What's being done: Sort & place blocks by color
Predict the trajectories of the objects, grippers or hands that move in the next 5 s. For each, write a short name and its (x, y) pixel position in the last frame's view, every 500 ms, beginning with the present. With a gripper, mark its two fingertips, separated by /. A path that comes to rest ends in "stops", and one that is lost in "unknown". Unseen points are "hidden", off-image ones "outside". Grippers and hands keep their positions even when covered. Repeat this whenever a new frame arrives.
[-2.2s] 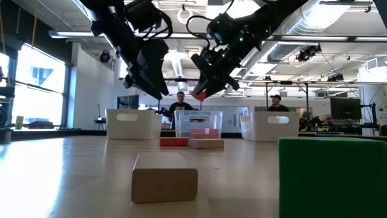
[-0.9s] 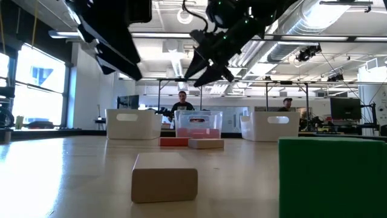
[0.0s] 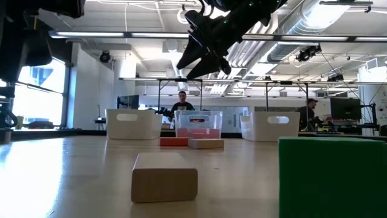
robot's left gripper: (14, 78)/outside outside outside outside outside outside outside (110, 105)/(104, 88) (197, 40)/(196, 18) outside outside
robot's right gripper: (178, 68)/(187, 78) (182, 73)/(191, 81) (187, 78)/(196, 85) (187, 78)/(196, 85) (187, 78)/(196, 85) (185, 75)/(193, 82) (184, 65)/(189, 72) (206, 24)/(209, 34) (227, 18)/(228, 27) outside outside

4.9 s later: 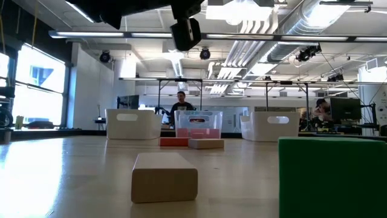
robot's left gripper: outside outside outside outside outside outside outside outside outside outside (231, 2)/outside
robot's right gripper: outside outside outside outside outside outside outside outside outside outside (230, 15)/(233, 15)

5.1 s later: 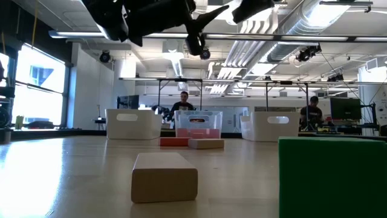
plain wooden block: hidden hidden (262, 73) (268, 95) (272, 106) hidden hidden hidden hidden hidden hidden
red block: (175, 142) (175, 142) (175, 142) (175, 142) (175, 142) (175, 142) (175, 142) (175, 142) (175, 142) (178, 127) (183, 109)
robot's left gripper: (229, 5)/outside (224, 37)/(223, 19) (217, 62)/(218, 46) (209, 88)/(213, 78) (196, 104)/(201, 98) (189, 108)/(196, 104) (178, 118)/(183, 117) (175, 132)/(180, 131) (173, 146)/(178, 149) (177, 131)/(179, 132) (191, 93)/(194, 92)
robot's right gripper: (234, 22)/(238, 22) (251, 62)/(255, 61) (260, 78)/(265, 78) (263, 103)/(269, 102) (266, 109)/(272, 108) (259, 108)/(266, 107) (255, 103)/(262, 102) (253, 103)/(261, 102) (253, 103)/(261, 102) (255, 102)/(262, 101) (261, 88)/(268, 88)

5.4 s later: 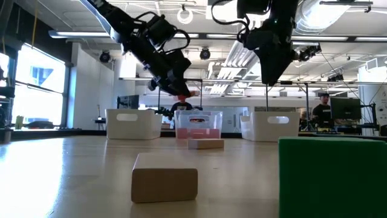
red block: (186, 95) (192, 109) (198, 123) (203, 132) stops
robot's left gripper: (185, 97)/(189, 96) (190, 103)/(194, 102) (188, 104)/(194, 103) (188, 102)/(196, 99) (194, 94)/(201, 91) (194, 94)/(201, 91) (194, 94)/(201, 91) (194, 94)/(201, 91) (194, 94)/(201, 91) (194, 95)/(201, 92) (197, 96)/(204, 89)
robot's right gripper: (264, 84)/(270, 86) (299, 82)/(303, 84) (321, 75)/(320, 78) (338, 69)/(331, 73) (371, 67)/(346, 72) (380, 96)/(351, 95) outside/(363, 116) outside/(375, 143) outside/(381, 152) outside/(381, 152) (341, 139)/(334, 136)

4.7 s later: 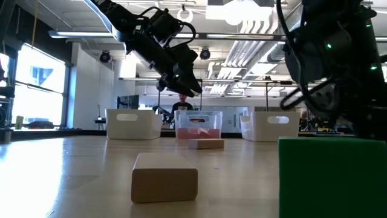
green block: hidden (317, 126) (285, 101) (253, 77) (238, 64) (235, 58) (233, 54) (233, 54) (233, 54) (219, 68) (196, 90)
robot's left gripper: (194, 95)/(201, 92) (199, 94)/(206, 86) (209, 87)/(212, 79) (217, 79)/(217, 77) (227, 63)/(228, 60) (231, 56)/(232, 52) (233, 51)/(234, 47) (231, 55)/(232, 54) (231, 55)/(232, 53) (232, 54)/(232, 53) (207, 85)/(207, 87)
robot's right gripper: (382, 151)/(372, 148) (312, 126)/(308, 123) (274, 99)/(271, 96) (253, 82)/(251, 81) (235, 62)/(235, 61) (235, 60)/(234, 60) (237, 61)/(237, 61) stops

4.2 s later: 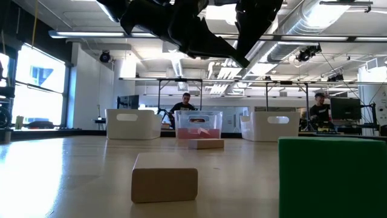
green block: (233, 54) (210, 77) (187, 99) (151, 88) (146, 96) (143, 101) hidden hidden hidden hidden hidden
plain wooden block: (206, 144) (206, 144) (206, 144) (206, 144) (206, 144) (206, 144) (206, 144) (209, 144) (220, 139) (245, 117) (258, 112)
robot's left gripper: (231, 55)/(232, 53) (229, 58)/(230, 57) (187, 91)/(187, 94) (151, 82)/(151, 85) (145, 94)/(146, 96) (144, 95)/(145, 97) (146, 91)/(149, 93) (151, 76)/(154, 76) (155, 66)/(157, 64) (157, 61)/(158, 58) (158, 56)/(159, 51)
robot's right gripper: (238, 61)/(238, 61) (238, 60)/(237, 62) (238, 64)/(238, 64) (226, 61)/(226, 66) (213, 78)/(209, 84) (209, 110)/(201, 113) (211, 136)/(202, 135) (212, 151)/(207, 149) (228, 145)/(225, 144) (249, 115)/(247, 113) (251, 95)/(252, 93)

